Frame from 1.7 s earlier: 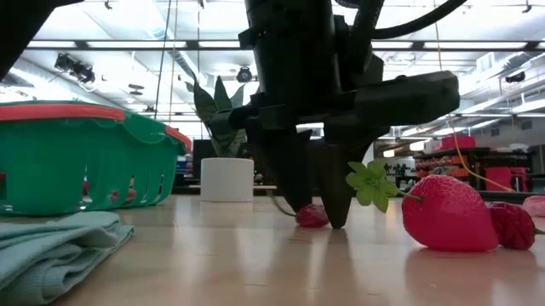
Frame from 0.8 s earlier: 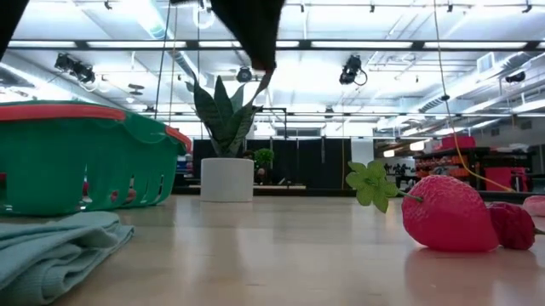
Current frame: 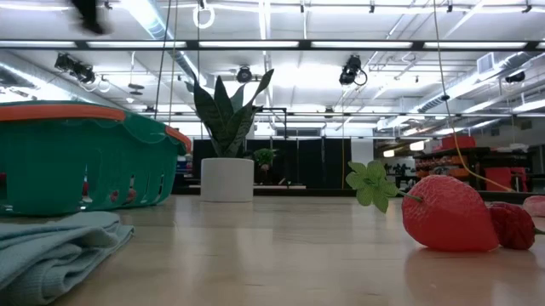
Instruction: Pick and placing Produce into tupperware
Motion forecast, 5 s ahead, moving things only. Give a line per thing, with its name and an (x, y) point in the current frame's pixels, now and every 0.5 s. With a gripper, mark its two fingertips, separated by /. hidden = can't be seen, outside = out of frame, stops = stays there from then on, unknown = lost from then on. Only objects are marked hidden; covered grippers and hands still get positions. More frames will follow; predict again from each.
strawberry with green leaf: (445, 212) (445, 212) (445, 212) (445, 212) (445, 212) (455, 212) (471, 211) (397, 183) (234, 104) (131, 69) (90, 116)
wrinkled dark red cherry: (510, 225) (510, 225) (510, 225) (510, 225) (510, 225) (517, 224) (532, 221) (539, 219) stops
robot's left gripper: (94, 34)/(94, 34) (30, 124)/(32, 124) (63, 132)/(77, 131) (142, 68)/(156, 46) (182, 34)/(192, 5) (180, 32)/(190, 3) (163, 19)/outside (166, 19)/outside outside outside outside
robot's right gripper: outside outside outside outside/(537, 73) (407, 72)/(368, 104) (391, 220)/(356, 207) (358, 194)/(352, 193) (325, 180)/(325, 180) (178, 44)/(178, 44) (114, 21)/(114, 21) (71, 69)/(81, 75)

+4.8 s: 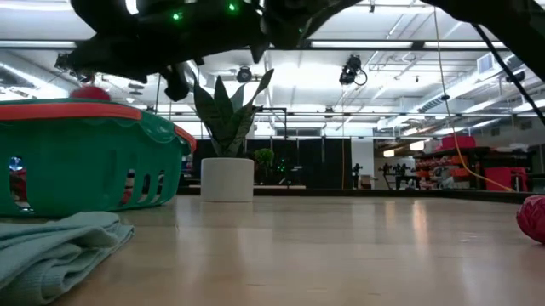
strawberry with green leaf: (89, 100) (90, 141) (90, 181) (90, 195) stops
robot's left gripper: outside outside outside (355, 96)/(368, 81) (441, 175)/(483, 170) (528, 198)/outside (491, 217)/outside (492, 218)/outside (498, 217)/outside (495, 224)/(540, 220) outside
robot's right gripper: (73, 53)/(75, 55) (106, 25)/(121, 41) outside outside outside outside outside outside outside outside outside

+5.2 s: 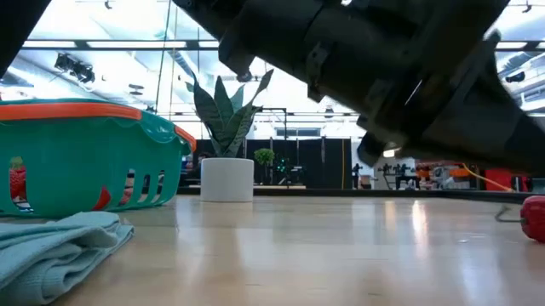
wrinkled dark red cherry: (540, 218) (537, 219) (536, 219) (461, 164) (366, 101) (162, 49) hidden hidden hidden hidden hidden
robot's left gripper: outside (502, 186)/outside (506, 224)/outside (520, 228)/(539, 230) (364, 100)/(365, 100) (150, 48)/(150, 48) (73, 132)/(73, 135) (95, 126)/(96, 129) (155, 22)/(152, 7) (173, 20)/(171, 9) (173, 20)/(171, 8)
robot's right gripper: outside outside outside outside outside outside outside outside (503, 142)/(504, 140) outside (543, 223)/outside

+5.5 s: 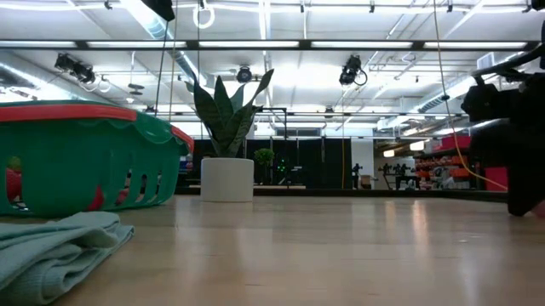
pink produce piece: (541, 207) (530, 205) (453, 169) (278, 69) (213, 126) (148, 183) (135, 195) stops
robot's left gripper: (173, 20)/(171, 8) (172, 20)/(171, 8) (172, 20)/(172, 8) outside outside outside outside (184, 19)/(188, 16) (196, 45)/(199, 46) stops
robot's right gripper: (516, 224)/(535, 216) (520, 226)/(533, 222) (439, 182)/(442, 182) (255, 42)/(258, 47) (98, 42)/(104, 48) (87, 74)/(107, 87) outside/(308, 29) outside outside outside outside

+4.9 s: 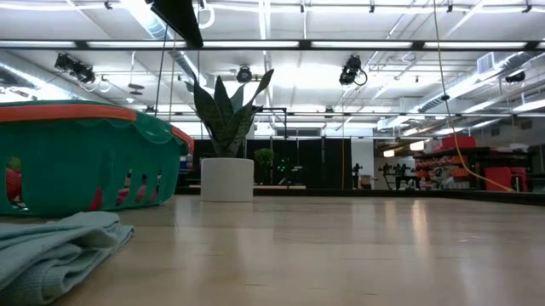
dark green vegetable: hidden hidden hidden hidden hidden hidden hidden hidden hidden (135, 95) (127, 140)
robot's left gripper: (197, 46)/(202, 47) (197, 46)/(202, 47) (197, 46)/(202, 47) (197, 46)/(202, 47) (197, 46)/(202, 47) (198, 46)/(202, 47) (198, 46)/(202, 47) (203, 56)/(207, 60) (217, 13)/(224, 15) outside outside
robot's right gripper: outside outside outside outside outside outside outside outside (211, 63)/(240, 83) (121, 71)/(145, 96) (108, 76)/(137, 100)

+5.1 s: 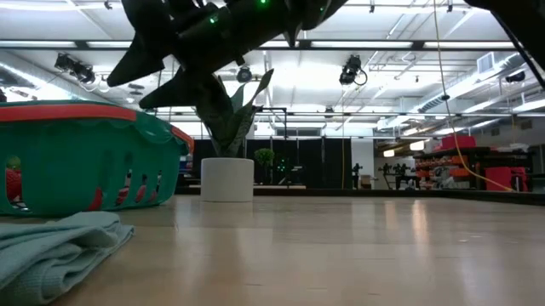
dark green vegetable: (124, 151) (111, 182) stops
orange-red produce piece: hidden hidden hidden hidden hidden hidden hidden (369, 133) hidden (110, 94) hidden
robot's left gripper: outside outside outside (339, 26)/outside outside outside outside (379, 148)/(380, 150) (201, 2)/(201, 1) (109, 76)/(109, 75) (106, 119)/(109, 120)
robot's right gripper: (108, 78)/(138, 101) (142, 64)/(170, 97) outside outside outside outside outside outside outside outside outside

